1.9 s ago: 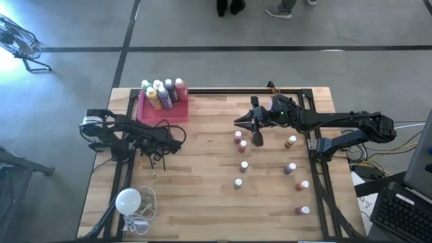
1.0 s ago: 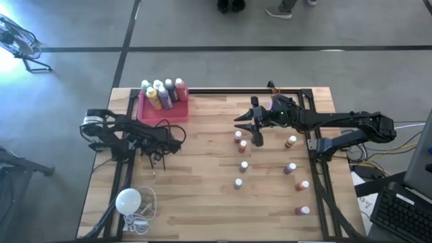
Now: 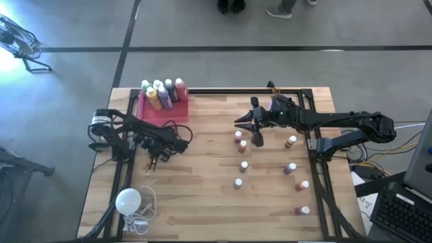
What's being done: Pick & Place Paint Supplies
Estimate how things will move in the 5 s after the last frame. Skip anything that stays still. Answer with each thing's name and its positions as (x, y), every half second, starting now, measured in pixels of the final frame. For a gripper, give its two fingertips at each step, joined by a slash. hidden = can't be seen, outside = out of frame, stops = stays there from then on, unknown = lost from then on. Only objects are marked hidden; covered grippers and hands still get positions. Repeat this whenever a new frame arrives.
long black paintbrush: (160, 156) (165, 158) (168, 160) (167, 160) (167, 160) (167, 160) (167, 160) (167, 160) (170, 158) (188, 147) (205, 151)
pale-tipped paintbrush: (154, 162) (157, 165) (161, 167) stops
robot's left gripper: (146, 148)/(150, 151) (157, 150)/(162, 154) (161, 149)/(164, 153) (157, 155)/(160, 160) (151, 162)/(155, 167) (150, 164)/(154, 168) (151, 166)/(155, 170) (153, 168)/(154, 169) (154, 170)/(154, 170) (171, 164)/(171, 164) (201, 155)/(201, 156)

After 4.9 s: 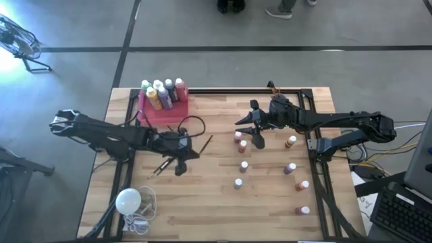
long black paintbrush: (203, 148) (211, 163) (223, 159) (228, 158) (233, 157) (235, 156) (235, 155) (234, 154) (234, 157) stops
robot's left gripper: (199, 156)/(199, 156) (206, 148)/(206, 148) (219, 137)/(219, 137) (226, 137)/(225, 137) (231, 135)/(231, 135) (233, 134)/(233, 134) (232, 134)/(232, 134) (233, 135)/(233, 135) (232, 136)/(232, 136) (232, 137)/(232, 137) (233, 140)/(233, 140)
robot's right gripper: (236, 130)/(235, 125) (237, 133)/(236, 127) (240, 148)/(238, 142) (238, 147)/(236, 143) (238, 150)/(236, 146) (234, 156)/(231, 149) (233, 154)/(232, 152) (233, 153)/(233, 152) (233, 153)/(231, 149) (231, 147)/(230, 144) (231, 146)/(230, 140)

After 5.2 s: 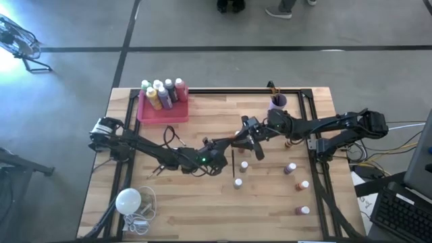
long black paintbrush: (233, 161) (231, 153) (230, 151) (235, 139) (244, 117) (261, 108) (277, 98) stops
robot's left gripper: (233, 139)/(233, 139) (233, 139)/(233, 139) (231, 135)/(230, 136) (201, 106)/(206, 113) (197, 117)/(202, 124) (204, 130)/(207, 139) stops
robot's right gripper: (231, 145)/(230, 141) (231, 144)/(231, 144) (231, 144)/(231, 144) (237, 134)/(237, 134) (248, 115)/(248, 115) (271, 92)/(271, 91) (281, 84)/(281, 84) (280, 87)/(281, 87) (278, 89)/(278, 89) (277, 94)/(277, 94) (277, 98)/(277, 98)

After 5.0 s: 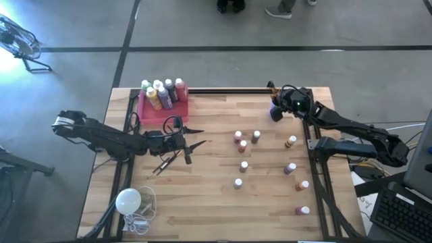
robot's left gripper: (204, 131)/(206, 140) (204, 131)/(206, 140) (204, 131)/(206, 140) (204, 132)/(206, 141) (197, 131)/(199, 140) (183, 131)/(184, 140) (181, 133)/(179, 139) (185, 139)/(183, 145) (186, 143)/(183, 149) (186, 145)/(183, 149) (185, 147)/(185, 148)
robot's right gripper: (277, 98)/(277, 98) (277, 99)/(277, 99) (277, 99)/(280, 97) (268, 94)/(272, 89) (256, 118)/(255, 114) (241, 127)/(241, 125) stops

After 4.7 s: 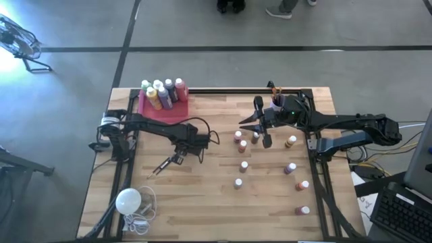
robot's left gripper: (185, 146)/(184, 149) (185, 146)/(185, 146) (187, 144)/(187, 144) (195, 141)/(195, 141) (213, 133)/(213, 133) (214, 130)/(214, 130) (207, 129)/(207, 129) stops
robot's right gripper: (240, 127)/(239, 124) (240, 127)/(239, 124) (240, 128)/(239, 124) (240, 128)/(239, 125) (240, 129)/(239, 127) (240, 131)/(239, 127) (229, 130)/(228, 124) (218, 136)/(217, 127) (209, 135)/(207, 129) stops

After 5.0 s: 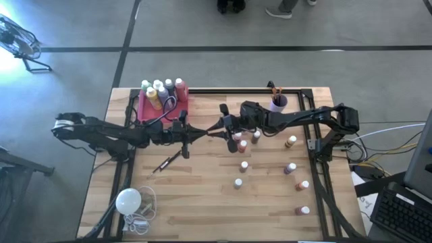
thin dark paintbrush: (209, 134) (208, 135) (208, 136) (213, 127) (237, 101) (276, 90) (278, 92) (278, 95) stops
robot's right gripper: (208, 134)/(207, 131) (207, 133)/(207, 133) (207, 133)/(207, 133) (208, 133)/(208, 133) (236, 100)/(236, 100) (276, 85)/(276, 85) (279, 85)/(279, 85) (278, 90)/(278, 90) (277, 97)/(277, 97) (279, 100)/(279, 99) (277, 100)/(280, 98)

